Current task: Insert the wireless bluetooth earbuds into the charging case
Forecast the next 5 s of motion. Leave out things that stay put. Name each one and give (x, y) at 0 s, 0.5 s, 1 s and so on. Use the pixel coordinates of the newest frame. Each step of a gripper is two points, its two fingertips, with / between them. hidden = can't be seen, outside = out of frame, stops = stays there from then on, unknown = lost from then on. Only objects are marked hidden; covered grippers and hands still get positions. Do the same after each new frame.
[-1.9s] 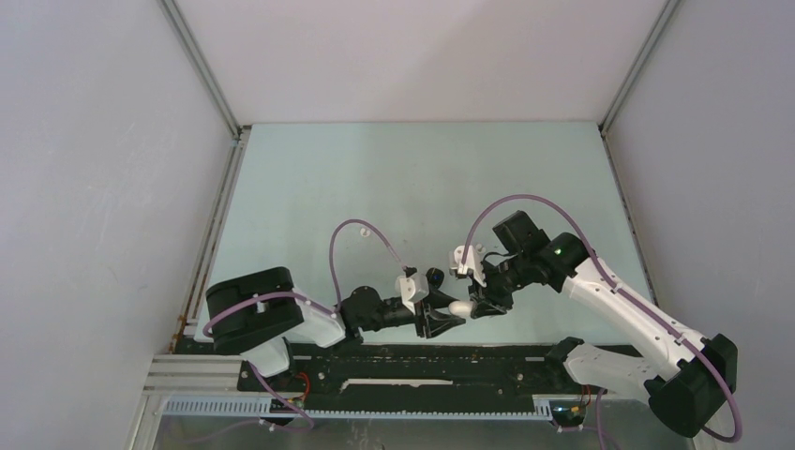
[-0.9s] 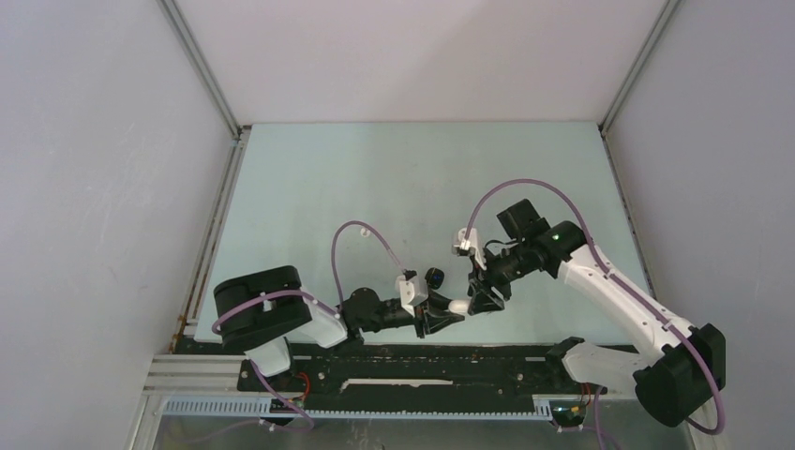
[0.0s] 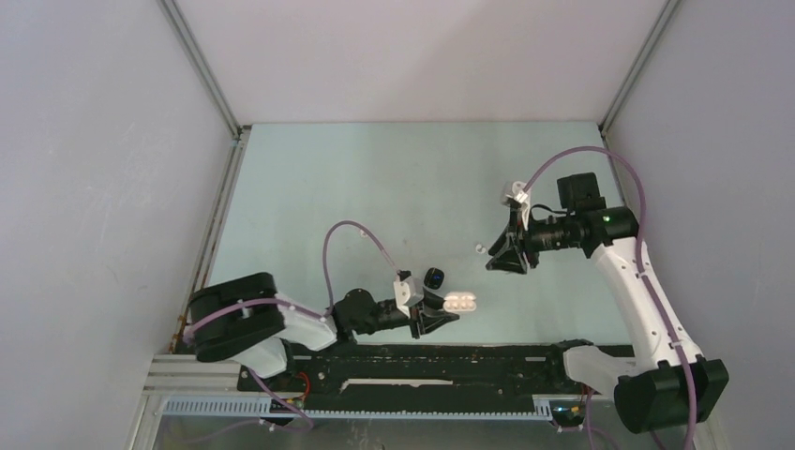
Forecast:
white oval charging case: (460, 302) (434, 298) stops
robot's left gripper: (457, 307)/(459, 314) (431, 301)/(433, 308) stops
robot's right gripper: (486, 265)/(488, 253) (476, 258)/(478, 254) (473, 248)/(476, 245) (475, 249)/(478, 246) (477, 248)/(481, 243) (480, 244)/(483, 242) (474, 245)/(476, 243) (475, 248)/(477, 245) (477, 247)/(481, 243) (482, 245)/(484, 243) (487, 242)/(488, 242)

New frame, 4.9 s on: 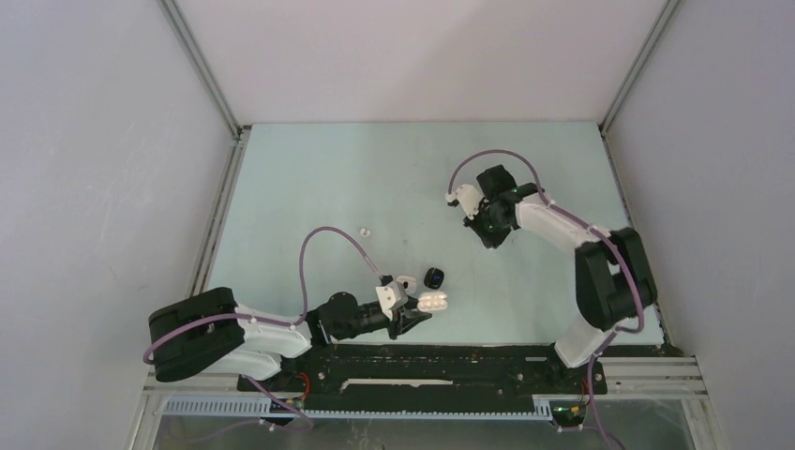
white oval charging case: (432, 302) (435, 307) (434, 304) (434, 301) (434, 301) (434, 301) (434, 301) (408, 277) (381, 271) (370, 265) (365, 262)
robot's left gripper: (429, 305)/(431, 312) (432, 310)/(434, 317) (435, 311)/(437, 318) (435, 304)/(437, 311) (435, 304)/(437, 311) (435, 306)/(436, 313) (434, 305)/(436, 311) (410, 283)/(414, 289) (380, 278)/(385, 282) (366, 268)/(371, 272) (365, 270)/(370, 274)
robot's right gripper: (486, 244)/(487, 243) (469, 288)/(469, 287) (456, 305)/(455, 304) (448, 307)/(447, 306) (445, 301)/(445, 300) (443, 302)/(443, 299) (445, 305)/(444, 298) (464, 243)/(466, 233) (414, 229)/(415, 226) (358, 225)/(359, 222) (360, 234)/(365, 226)

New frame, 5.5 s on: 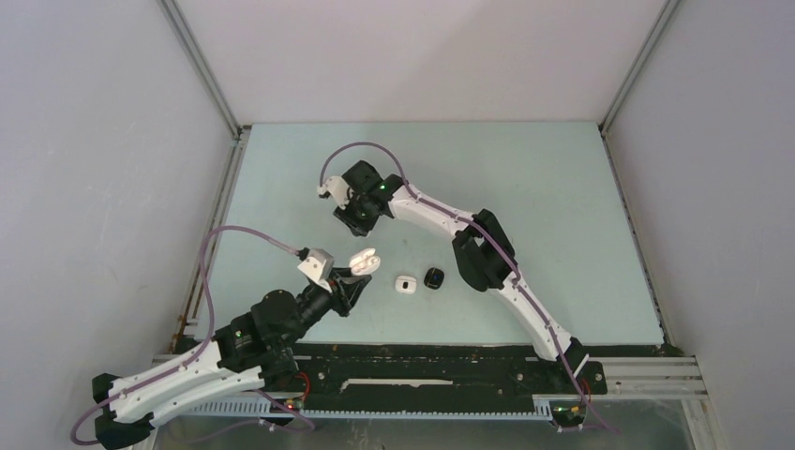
white oval charging case: (364, 262) (366, 263) (368, 263) (368, 263) (360, 261) (353, 260) (352, 263) (357, 266) (366, 271) (376, 276) (396, 287)
second white earbud: hidden hidden (402, 246) (402, 246) hidden hidden hidden hidden hidden (422, 255) (418, 277)
robot's left gripper: (364, 270)/(370, 274) (364, 270)/(370, 274) (365, 271)/(371, 275) (372, 272)/(377, 277) (364, 269)/(370, 273) (352, 269)/(358, 272) (352, 272)/(358, 274) (353, 272)/(359, 274) (353, 272)/(359, 274) (372, 282)/(377, 285) (402, 296)/(406, 301)
robot's right gripper: (356, 233)/(360, 227) (360, 232)/(363, 227) (385, 241)/(387, 238) (469, 235)/(472, 234) (419, 253)/(420, 247) (400, 266)/(399, 258) (401, 256)/(400, 248) (404, 246)/(404, 239) (405, 239)/(405, 236) (423, 252)/(423, 249) (427, 295)/(426, 291)

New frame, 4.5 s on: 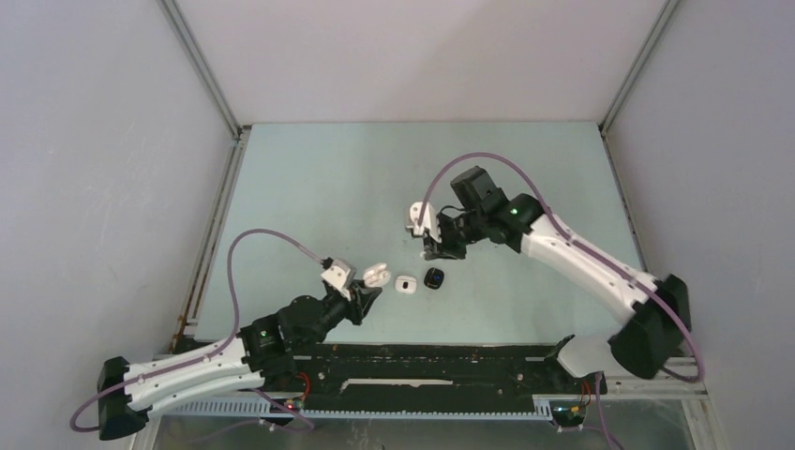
white oval charging case: (376, 276) (398, 288) (412, 296) (412, 299) (412, 300) (411, 300) (416, 298) (416, 292) (448, 280) (491, 266) (503, 258)
second white earbud: (422, 255) (417, 279) (412, 296) hidden hidden hidden hidden hidden hidden hidden hidden
robot's left gripper: (374, 283)/(380, 287) (403, 296)/(407, 302) (410, 301)/(414, 307) (410, 301)/(414, 308) (410, 303)/(413, 310) (411, 302)/(413, 308) (411, 303)/(414, 310) (412, 294)/(415, 300) (444, 292)/(448, 296) (510, 270)/(515, 272) (498, 270)/(503, 269)
robot's right gripper: (425, 257)/(424, 253) (426, 294)/(425, 290) (414, 297)/(413, 293) (410, 300)/(409, 296) (406, 303)/(405, 299) (408, 306)/(405, 295) (434, 306)/(424, 264) (432, 324)/(421, 283) (501, 236)/(527, 218) (524, 217)/(559, 200) (522, 218)/(556, 203)

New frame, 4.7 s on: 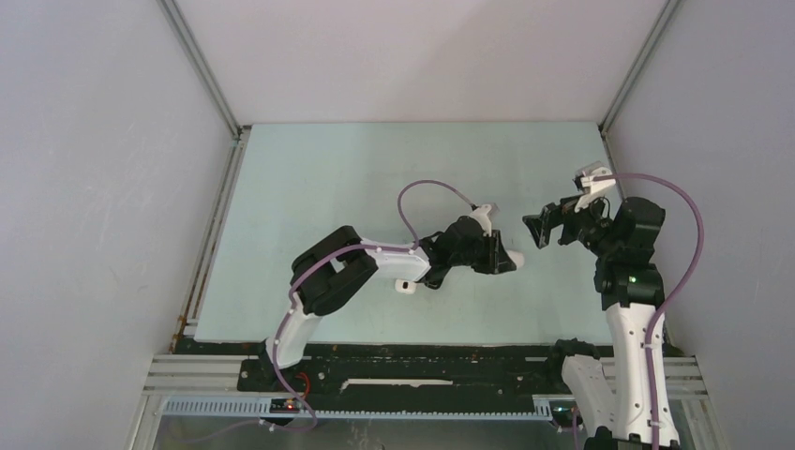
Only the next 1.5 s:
white oval charging case: (512, 260) (495, 256) (484, 254) (484, 254)
robot's left gripper: (510, 266)/(515, 267) (486, 265)/(496, 264) (428, 261)/(457, 264) (339, 226)/(374, 224)

